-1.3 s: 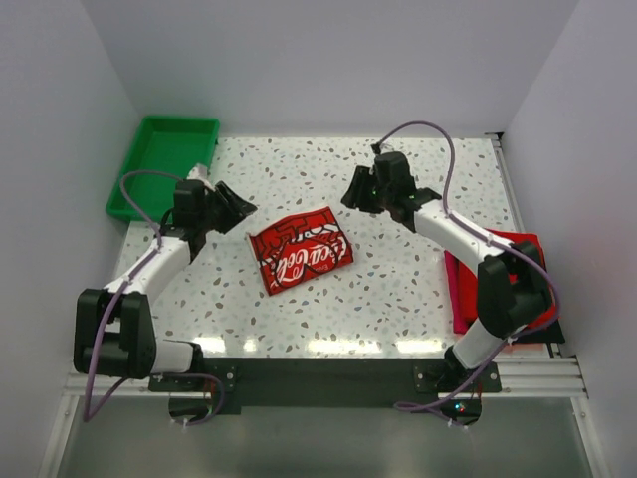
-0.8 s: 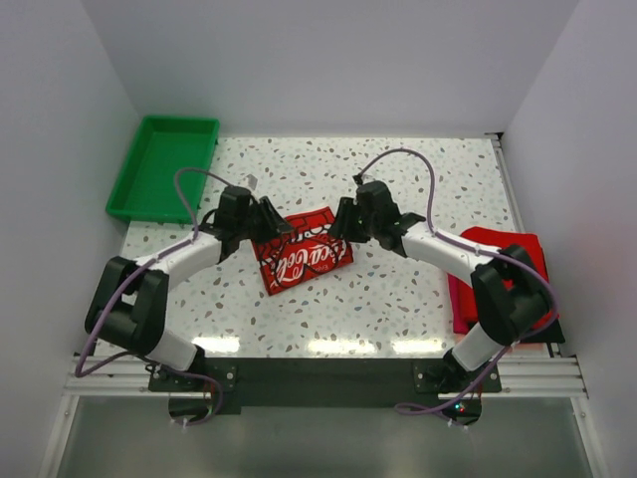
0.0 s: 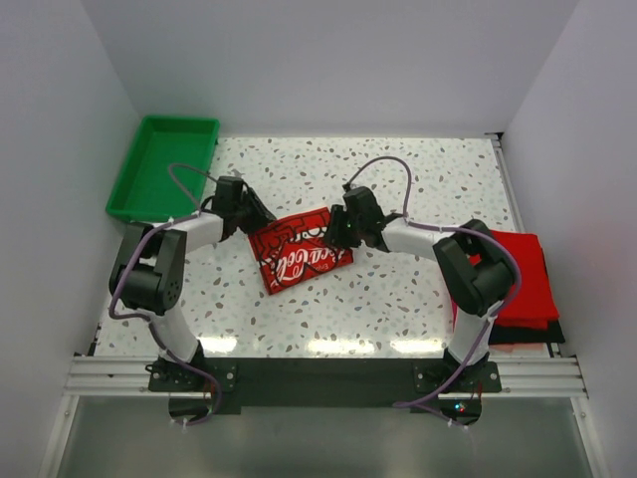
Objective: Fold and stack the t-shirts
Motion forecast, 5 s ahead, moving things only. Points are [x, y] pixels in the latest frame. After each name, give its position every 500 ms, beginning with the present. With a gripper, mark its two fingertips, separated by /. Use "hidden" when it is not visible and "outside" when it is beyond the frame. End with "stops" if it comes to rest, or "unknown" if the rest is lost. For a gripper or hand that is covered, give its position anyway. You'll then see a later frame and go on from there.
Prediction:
red Coca-Cola t-shirt: [301, 250] [301, 250] [301, 250] [301, 250] [302, 253] [306, 257] [312, 266] [305, 270] [303, 271] [303, 270] [337, 260]
robot's left gripper: [267, 223]/[275, 218] [260, 221]/[270, 214] [292, 228]/[299, 225] [299, 258]/[304, 257] [299, 259]/[304, 258] [303, 264]/[309, 263] [311, 275]/[318, 274] [299, 274]/[306, 273] [299, 275]/[306, 273] [295, 272]/[304, 270] [280, 231]/[290, 229]
robot's right gripper: [323, 240]/[333, 241] [323, 223]/[334, 225] [321, 247]/[331, 249] [321, 260]/[331, 262] [339, 258]/[348, 262] [349, 241]/[367, 246] [332, 244]/[351, 247] [333, 280]/[354, 282] [330, 266]/[348, 271] [333, 268]/[334, 268] [372, 256]/[373, 256]

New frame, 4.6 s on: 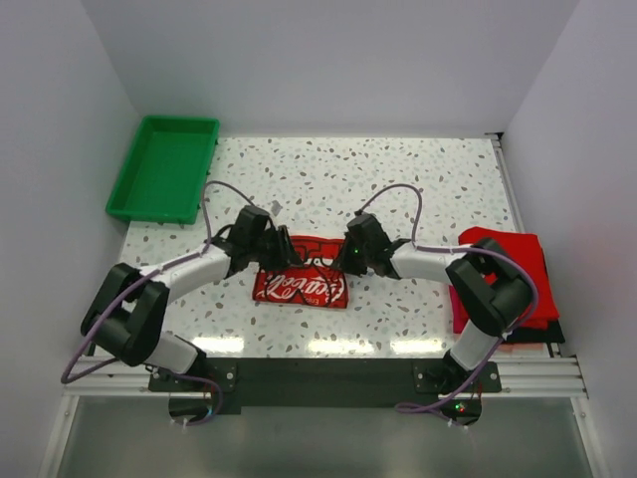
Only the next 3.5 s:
red Coca-Cola t-shirt: [303, 270] [346, 254] [398, 229] [445, 212] [477, 208] [488, 221] [488, 256] [488, 267]
robot's left gripper: [293, 264]/[301, 262] [281, 234]/[290, 233] [285, 245]/[294, 244] [288, 248]/[296, 247] [289, 249]/[297, 248] [289, 249]/[298, 248] [295, 254]/[303, 253] [290, 247]/[299, 247]
robot's right gripper: [334, 268]/[335, 268] [381, 248]/[382, 249] [426, 215]/[427, 215] [480, 200]/[480, 200] [510, 183]/[511, 184] [531, 190]/[532, 191] [513, 236]/[541, 269] [445, 234]/[477, 256]

